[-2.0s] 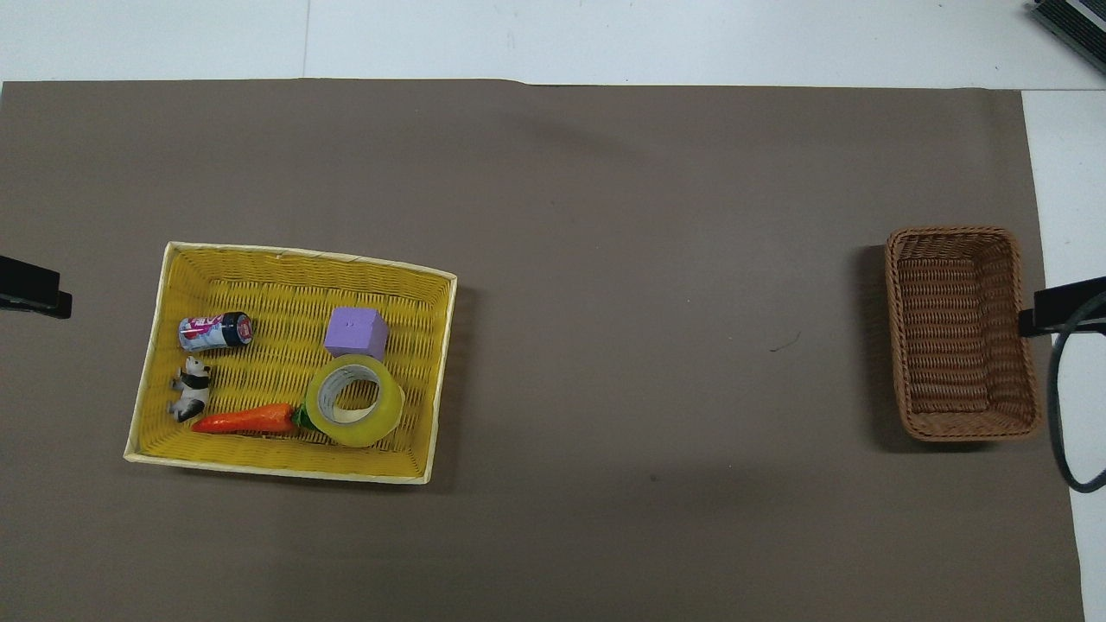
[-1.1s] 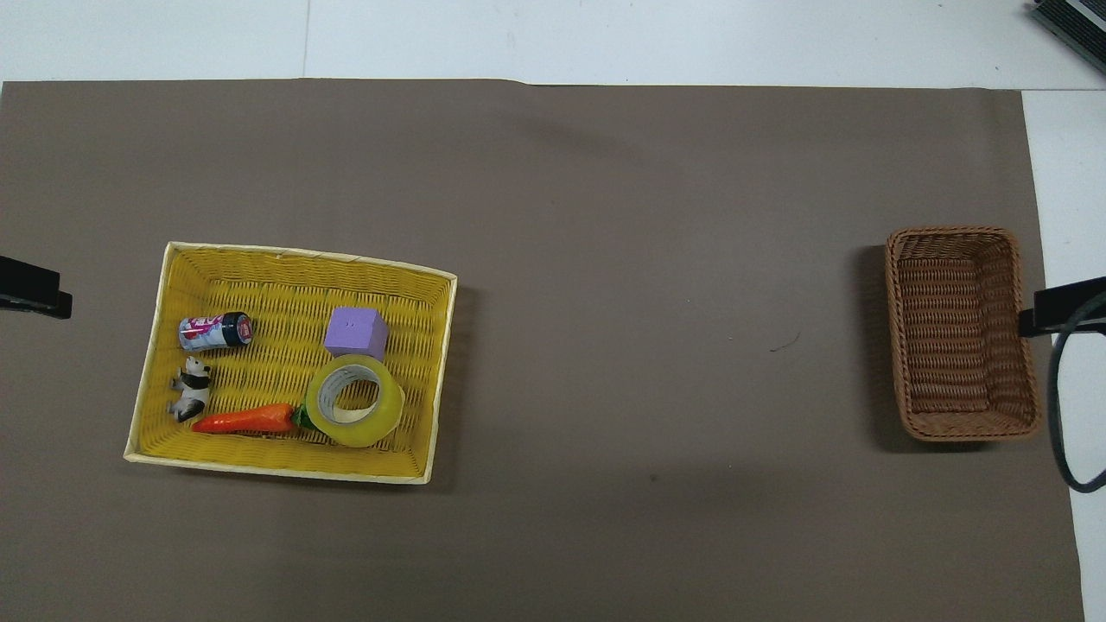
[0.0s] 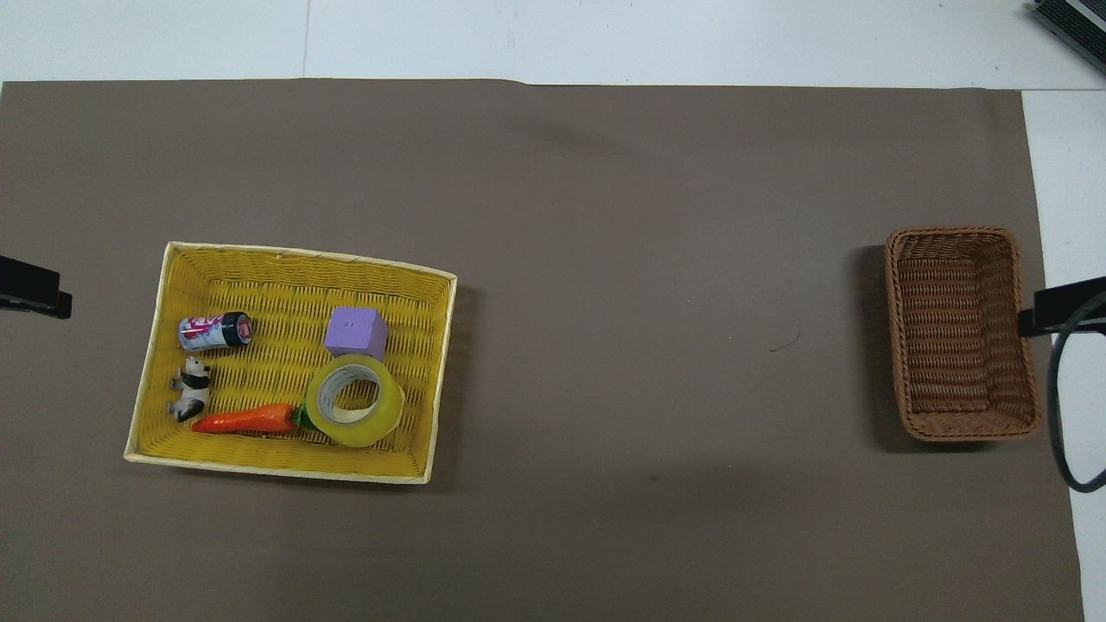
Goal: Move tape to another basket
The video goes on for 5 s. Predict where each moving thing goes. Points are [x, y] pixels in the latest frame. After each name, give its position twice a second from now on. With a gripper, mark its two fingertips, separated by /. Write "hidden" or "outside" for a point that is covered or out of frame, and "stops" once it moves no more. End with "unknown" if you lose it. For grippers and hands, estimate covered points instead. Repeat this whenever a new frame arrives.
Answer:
yellow tape roll: [354, 401] [354, 401] [354, 401] [354, 401] [354, 401] [354, 401] [352, 402] [330, 384] [336, 345] [402, 288] [502, 278]
left gripper: [71, 306]/[66, 306] [74, 306]/[69, 306] [177, 327]/[171, 326] [267, 350]/[259, 347] [318, 362]/[307, 358] [352, 370]/[342, 368] [356, 388]/[347, 384] [322, 367]/[315, 370] [318, 326]/[314, 338] [382, 271]/[381, 290] [483, 267]/[483, 285]

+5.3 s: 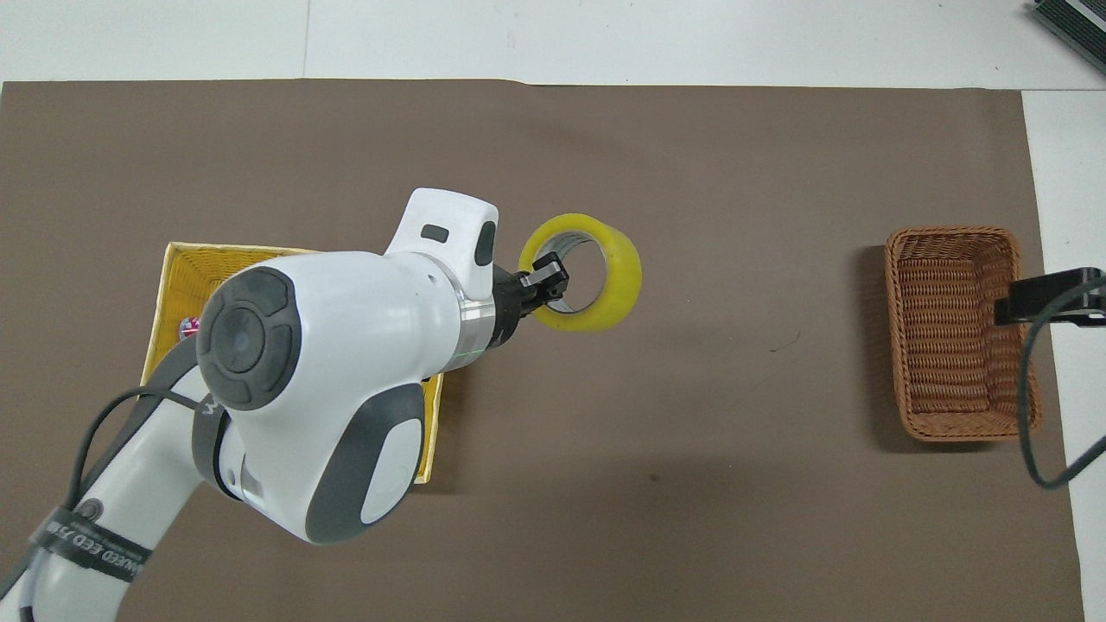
yellow tape roll: [581, 273] [614, 291] [653, 297] [704, 295] [714, 293] [752, 279] [855, 269] [949, 294] [973, 320] [979, 327] [968, 330]
left gripper: [560, 268]/[563, 285] [599, 288]/[600, 302] [638, 297]/[639, 310] [689, 302]/[691, 314] [699, 292]/[693, 310] [688, 270]/[660, 306] [613, 256]/[582, 296] [473, 234]/[451, 264] [254, 209]/[252, 221] [221, 234]/[223, 246] [144, 285]/[149, 297]
right gripper: [1011, 301]/[995, 313] [920, 285]/[902, 297] [829, 285]/[810, 295] [722, 294]/[708, 297] [714, 293]/[719, 295] [751, 276]/[758, 280] [861, 265]/[865, 270] [959, 290]/[961, 294] [978, 316]/[980, 320] [984, 323]/[984, 327] [973, 327]/[973, 330]

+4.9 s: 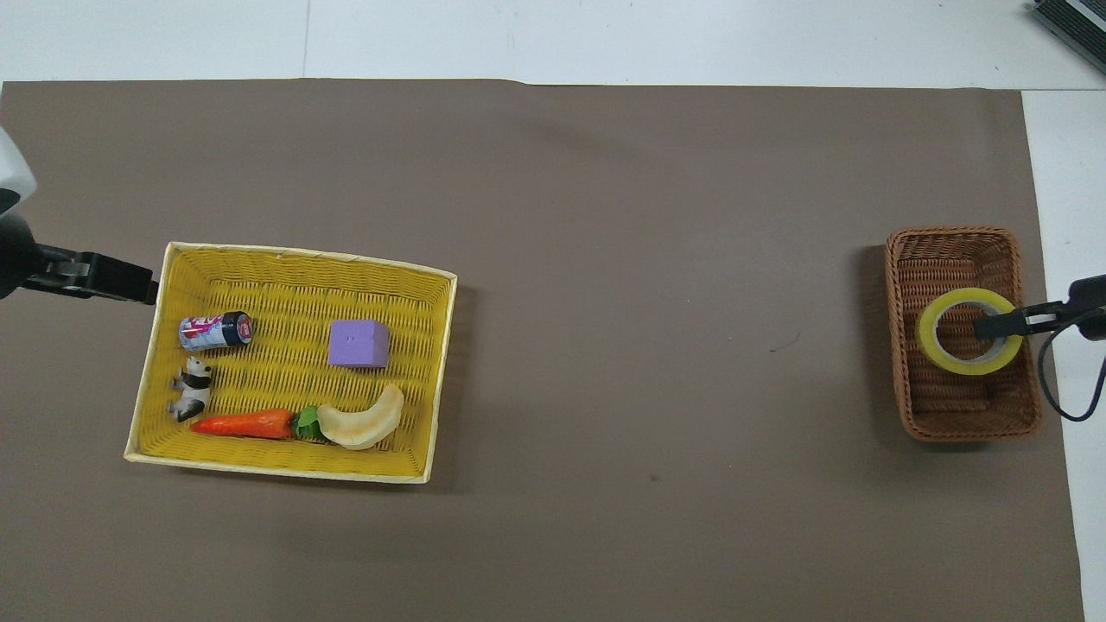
left gripper: [150, 282]/[156, 294] [116, 298]/[121, 312] stops
right gripper: [975, 327]/[975, 330] [968, 327]/[968, 328] [977, 303]/[960, 307] [958, 246]/[941, 253] [907, 197]/[900, 210] [916, 192]/[908, 206] [1043, 220]/[1025, 236] [1058, 277]/[1036, 295] [1065, 281]/[1041, 298] [1067, 291]/[1045, 307] [1067, 301]/[1045, 317]

